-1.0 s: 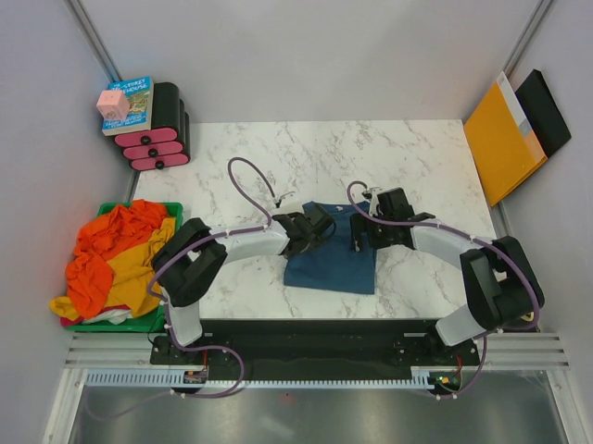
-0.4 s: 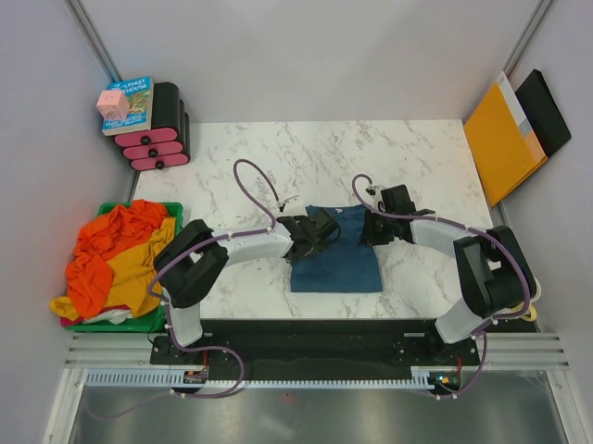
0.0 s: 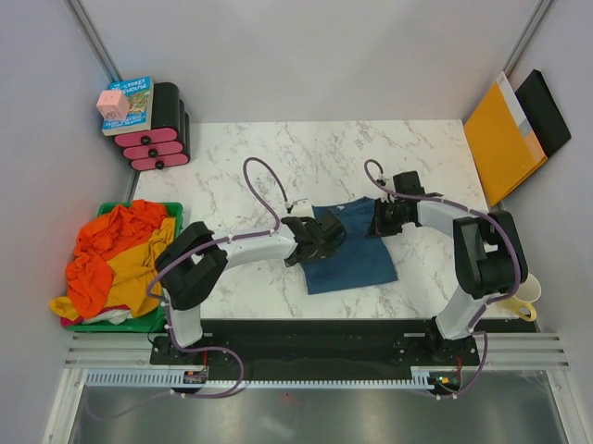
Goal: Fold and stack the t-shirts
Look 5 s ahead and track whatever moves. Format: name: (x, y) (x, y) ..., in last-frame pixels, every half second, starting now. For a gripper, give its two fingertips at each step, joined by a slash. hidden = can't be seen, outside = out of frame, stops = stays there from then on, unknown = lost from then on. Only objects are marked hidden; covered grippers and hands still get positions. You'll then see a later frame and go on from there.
folded blue t-shirt: (348, 246) (365, 192) (395, 154) (421, 153) (430, 152) (430, 152) (428, 154) (429, 154) (435, 154) stops
robot's left gripper: (297, 258)/(326, 251) (302, 264)/(333, 260) (300, 273)/(331, 271) (301, 280)/(333, 280) (311, 287)/(343, 288) (318, 290)/(349, 292) (320, 290)/(352, 292) stops
robot's right gripper: (370, 236)/(370, 236) (391, 184)/(391, 184) (422, 149)/(422, 149) (452, 149)/(452, 149) (459, 150)/(459, 150) (454, 152)/(462, 149) (441, 140)/(451, 138) (425, 164)/(428, 164) (439, 167)/(444, 167) (431, 160)/(441, 160) (419, 167)/(429, 167)

